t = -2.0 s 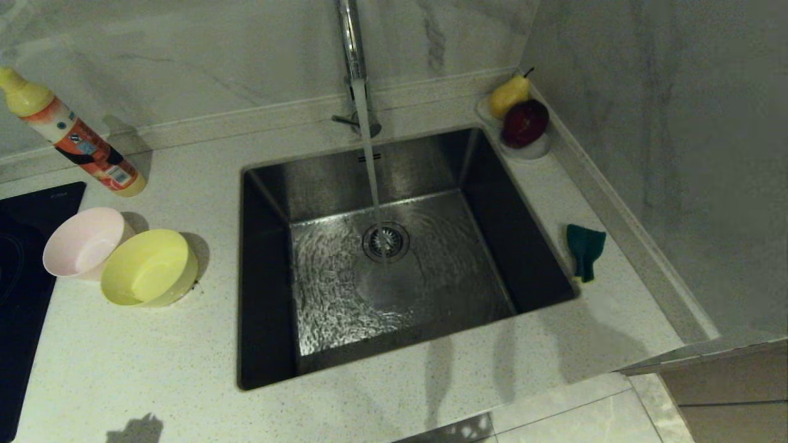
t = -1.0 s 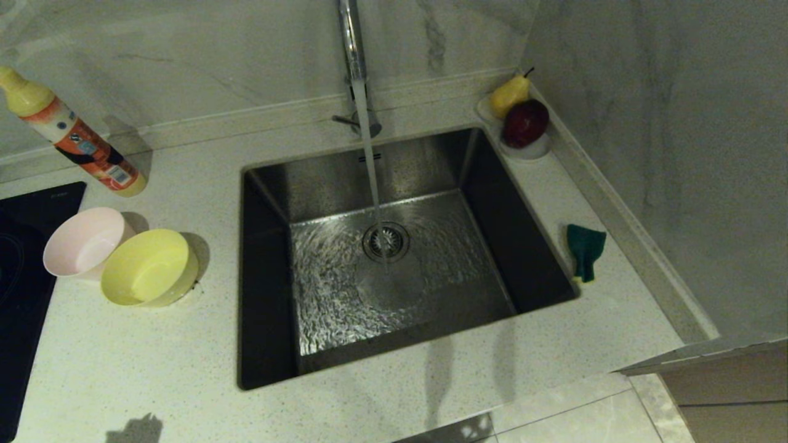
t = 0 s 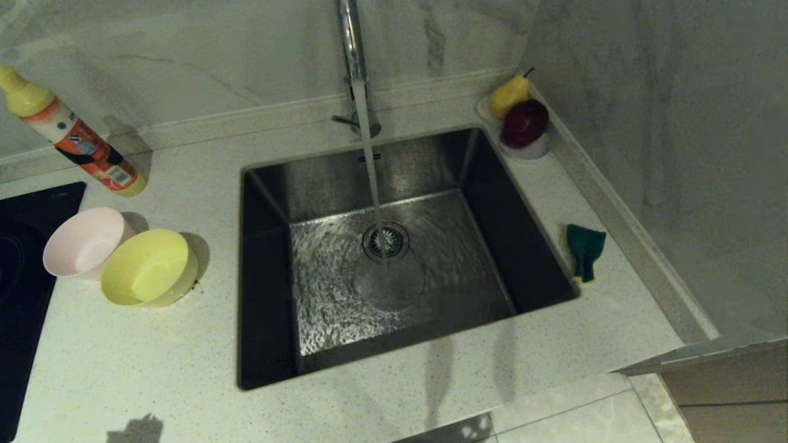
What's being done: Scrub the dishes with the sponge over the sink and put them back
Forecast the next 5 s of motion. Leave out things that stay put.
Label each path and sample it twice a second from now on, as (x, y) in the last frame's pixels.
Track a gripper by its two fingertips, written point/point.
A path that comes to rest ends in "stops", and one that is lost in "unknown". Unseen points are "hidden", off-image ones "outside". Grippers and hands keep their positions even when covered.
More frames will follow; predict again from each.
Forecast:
robot's left gripper: outside outside outside outside (213, 86)/(213, 86) (311, 149)/(311, 148) (325, 160)/(325, 160) (332, 152)/(332, 152) (334, 136)/(335, 135) (334, 125)/(335, 124) (335, 119)/(336, 119)

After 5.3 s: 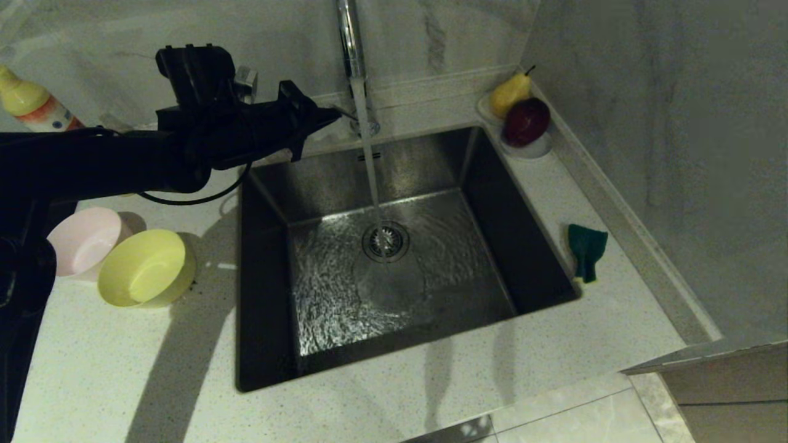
robot's left gripper: (335, 115)/(335, 114) (323, 107)/(323, 106) (320, 105)/(320, 105) (313, 115)/(314, 115) (323, 119)/(323, 119) (332, 116)/(332, 115) (334, 111)/(335, 110) (334, 107)/(334, 107) (331, 104)/(331, 104) (317, 115)/(318, 114) (216, 97)/(217, 97)

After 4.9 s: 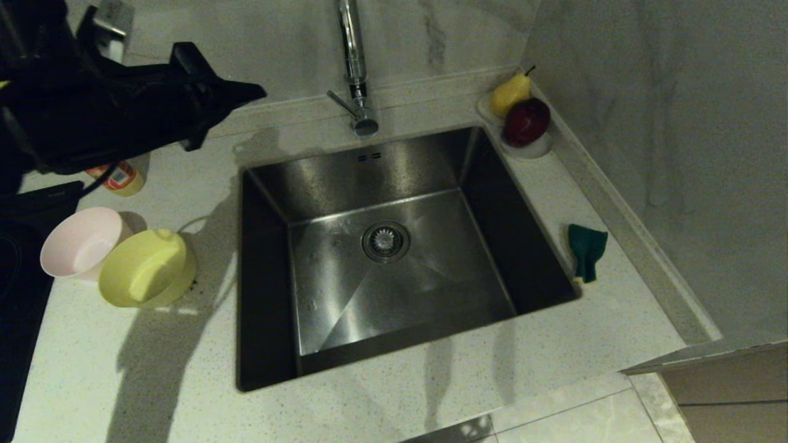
robot's left gripper: (257, 93)/(257, 92) (40, 127)/(41, 127) outside outside outside outside outside outside outside outside outside

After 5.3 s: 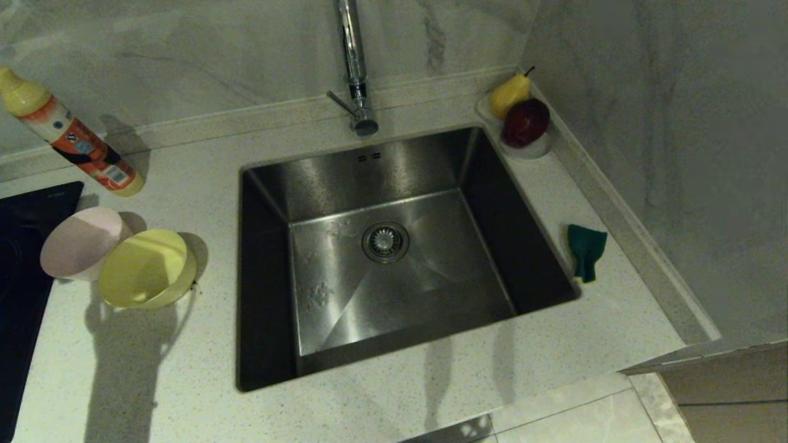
pink bowl: (89, 244) (89, 244) (89, 244) (89, 244) (89, 244) (69, 221) (49, 198) (61, 203) (96, 229) (120, 244) (132, 249)
robot's left gripper: outside/(39, 222) (8, 271)/(67, 225) (9, 280)/(70, 235) (16, 282)/(77, 237) (33, 269)/(62, 248) (46, 257)/(46, 256) (15, 225)/(16, 224) (5, 216)/(6, 215) (59, 254)/(60, 254) (81, 267)/(82, 266) (94, 267)/(95, 266)

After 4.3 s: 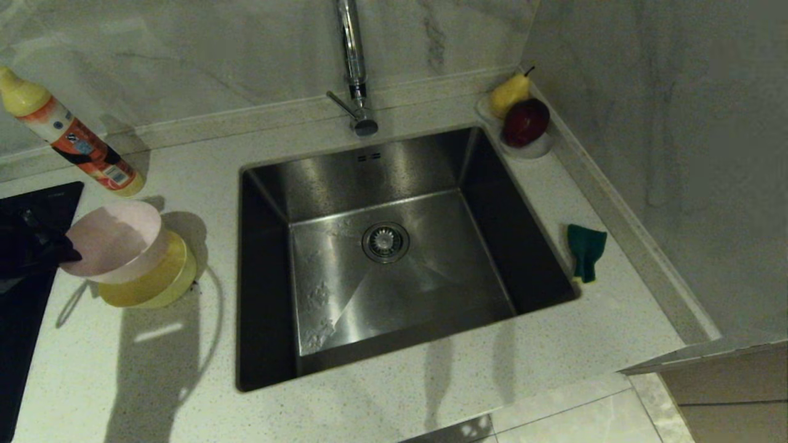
pink bowl: (114, 242) (126, 247) (130, 251) (131, 260) (134, 266) stops
robot's left gripper: (73, 259)/(74, 259) (91, 266)/(92, 265) (93, 269)/(93, 269) (93, 285)/(94, 284) (97, 290)/(97, 289) (95, 286)/(96, 285) (81, 296)/(108, 277) (49, 270)/(100, 234) outside/(26, 212) outside outside

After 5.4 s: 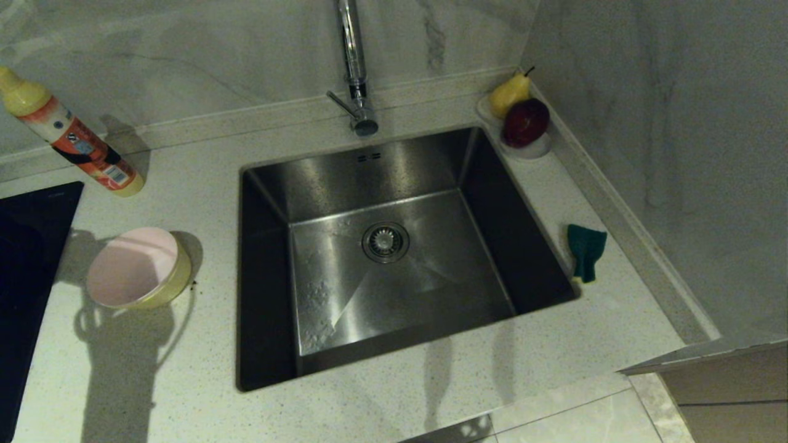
teal bowl: hidden hidden hidden hidden hidden hidden hidden hidden (5, 276) (37, 272) (68, 268)
robot's left gripper: outside outside outside outside/(4, 248) outside/(4, 257) outside outside outside (6, 247)/(7, 247) (67, 238)/(68, 238) (117, 242)/(118, 242)

